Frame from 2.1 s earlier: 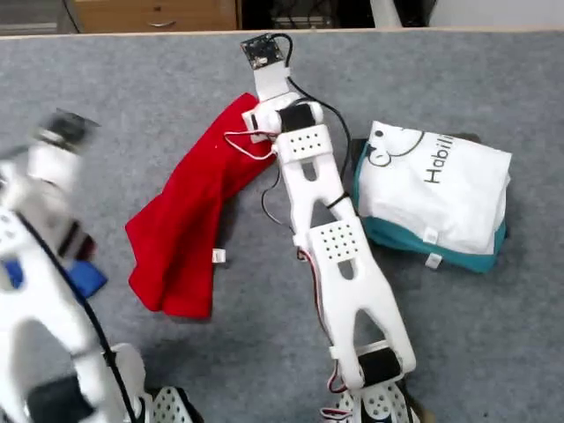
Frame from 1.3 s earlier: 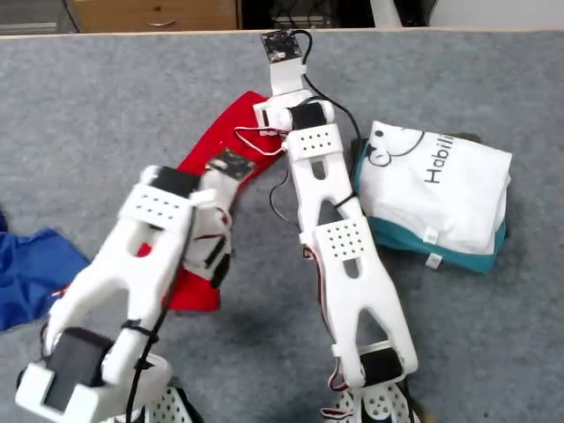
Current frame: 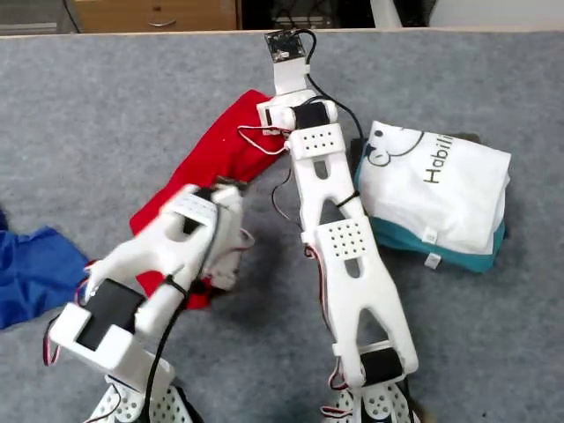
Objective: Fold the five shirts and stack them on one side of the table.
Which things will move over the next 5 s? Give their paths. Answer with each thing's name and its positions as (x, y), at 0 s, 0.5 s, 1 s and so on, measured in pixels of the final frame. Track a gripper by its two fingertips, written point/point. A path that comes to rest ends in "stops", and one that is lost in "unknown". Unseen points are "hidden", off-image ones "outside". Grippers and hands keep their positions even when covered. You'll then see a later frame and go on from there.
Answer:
red shirt: (207, 198) (203, 181) (146, 203) (141, 214) (159, 221) (175, 225) (178, 223) stops
left gripper: (213, 293)/(204, 290) (126, 210)/(120, 208) (45, 226)/(40, 227) (30, 255)/(26, 258) (45, 274)/(40, 276) (54, 283)/(49, 285) (54, 283)/(48, 285) (54, 283)/(48, 285) (57, 286)/(51, 287) stops
right gripper: (283, 130)/(295, 127) (317, 113)/(337, 109) (289, 128)/(311, 122) (247, 173)/(264, 165) (277, 196)/(291, 188) (288, 206)/(303, 197) (260, 180)/(278, 171) (250, 188)/(267, 177) (240, 194)/(253, 186) (231, 199)/(239, 194) (233, 194)/(241, 189)

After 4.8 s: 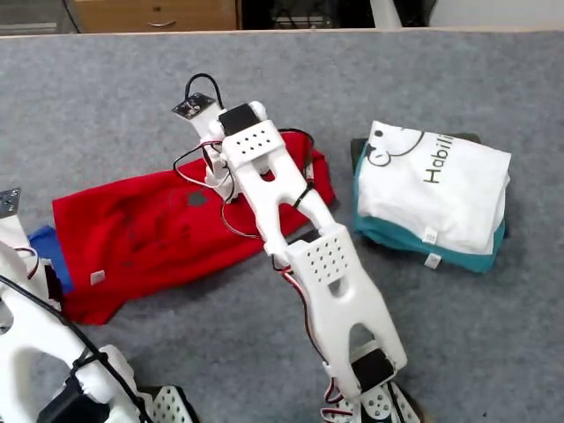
red shirt: (182, 222) (181, 221) (179, 219) (154, 146) (95, 229) (92, 247) (107, 238) (121, 229) (152, 209) (183, 189) (198, 179)
left gripper: (61, 290)/(55, 292) (54, 283)/(49, 285) (48, 276)/(42, 278) outside outside outside outside (5, 249)/(1, 252) (30, 249)/(25, 252) (54, 249)/(49, 252) (63, 249)/(58, 252)
right gripper: (231, 199)/(239, 194) (236, 186)/(244, 182) (241, 174)/(248, 170) (241, 35)/(253, 32) (299, 19)/(340, 7) (286, 68)/(322, 57) (250, 125)/(272, 117) (215, 182)/(223, 177) (255, 150)/(265, 145) (295, 117)/(307, 113) (260, 200)/(279, 192)

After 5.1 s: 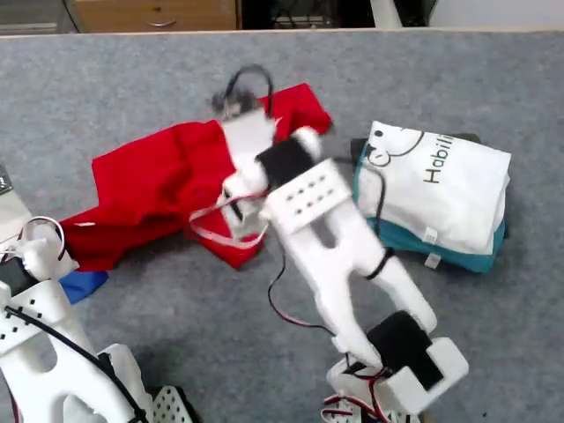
red shirt: (198, 179) (198, 179) (198, 179) (198, 179) (198, 179) (194, 173) (189, 165) (225, 128) (185, 216) (187, 170) (197, 174)
left gripper: (63, 249)/(58, 252) (63, 249)/(58, 252) (63, 249)/(58, 252) (63, 249)/(58, 252) (63, 249)/(58, 252) (54, 239)/(48, 242) (41, 227)/(36, 230) outside outside (51, 93)/(46, 95) (68, 138)/(62, 140)
right gripper: (243, 232)/(264, 223) (234, 256)/(256, 248) (232, 263)/(254, 256) (233, 257)/(248, 251) (234, 251)/(243, 247) (252, 192)/(260, 189) (274, 121)/(284, 117) (388, 22)/(411, 17) (308, 7)/(322, 4) (275, 19)/(284, 16) (275, 39)/(283, 36)

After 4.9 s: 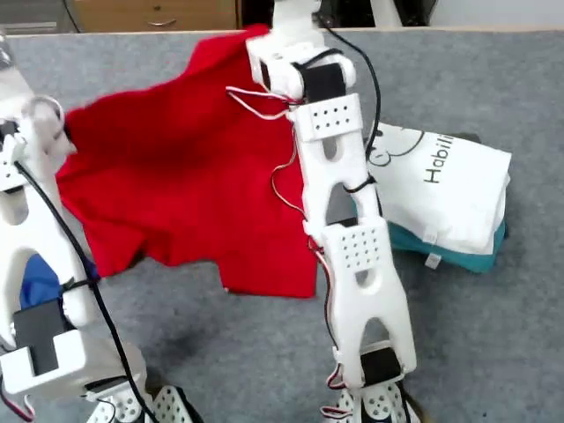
red shirt: (196, 173) (204, 180) (203, 141) (187, 160) (183, 158) (202, 165) (207, 180) (207, 193) (204, 196) (200, 196) (196, 196)
left gripper: (69, 132)/(63, 135) (63, 160)/(58, 163) (4, 216)/(0, 219) (11, 146)/(4, 148) (37, 114)/(31, 117) (77, 159)/(71, 160) (87, 208)/(81, 209) (91, 250)/(85, 250) (85, 260)/(75, 259) (76, 262)/(62, 261) (67, 264)/(48, 262)
right gripper: (270, 38)/(279, 35) (294, 43)/(303, 41) outside outside (288, 7)/(297, 4) (292, 33)/(301, 31) (297, 85)/(305, 82) (301, 137)/(309, 134) (303, 160)/(314, 155) (305, 176)/(320, 168) (306, 191)/(325, 182)

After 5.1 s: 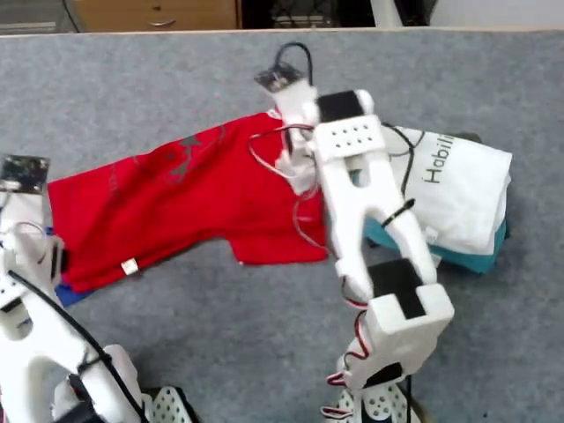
red shirt: (196, 197) (196, 197) (196, 197) (196, 197) (196, 197) (194, 196) (190, 193) (178, 191) stops
left gripper: (65, 264)/(46, 263) (71, 231)/(49, 231) (73, 229)/(51, 229) (74, 228)/(51, 228) (74, 229)/(52, 229) (73, 230)/(51, 230) (68, 233)/(47, 234) (68, 233)/(47, 234) (68, 233)/(47, 234) (70, 229)/(42, 238) (88, 226)/(60, 229)
right gripper: (307, 194)/(326, 184) (256, 199)/(278, 189) (263, 237)/(281, 227) (272, 257)/(288, 243) (283, 263)/(294, 243) (279, 257)/(288, 240) (277, 222)/(282, 215) (248, 174)/(254, 167) (262, 146)/(269, 138) (269, 136)/(285, 119) (263, 165)/(278, 149)

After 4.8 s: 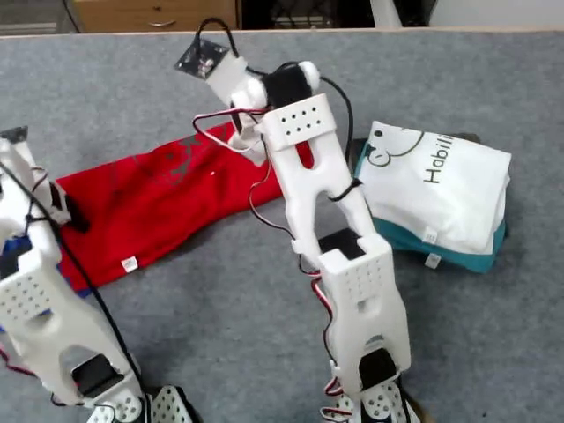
red shirt: (178, 190) (179, 190) (182, 189) (206, 180) (229, 170) (245, 163) (244, 162) (244, 161) (244, 163) stops
left gripper: (86, 229)/(55, 234) (91, 220)/(66, 222) (86, 209)/(78, 211) (155, 171)/(148, 172) (225, 140)/(218, 140) (293, 133)/(275, 138) (148, 72)/(121, 81) (41, 153)/(20, 157) (51, 189)/(30, 193) (85, 203)/(64, 209) (113, 215)/(91, 222)
right gripper: (264, 164)/(279, 147) (263, 167)/(278, 151) (264, 164)/(279, 147) (370, 113)/(391, 103) (458, 72)/(484, 67) (471, 71)/(497, 66) (335, 95)/(358, 87) (221, 156)/(240, 140) (223, 164)/(241, 146) (252, 155)/(268, 140) (274, 149)/(289, 135)

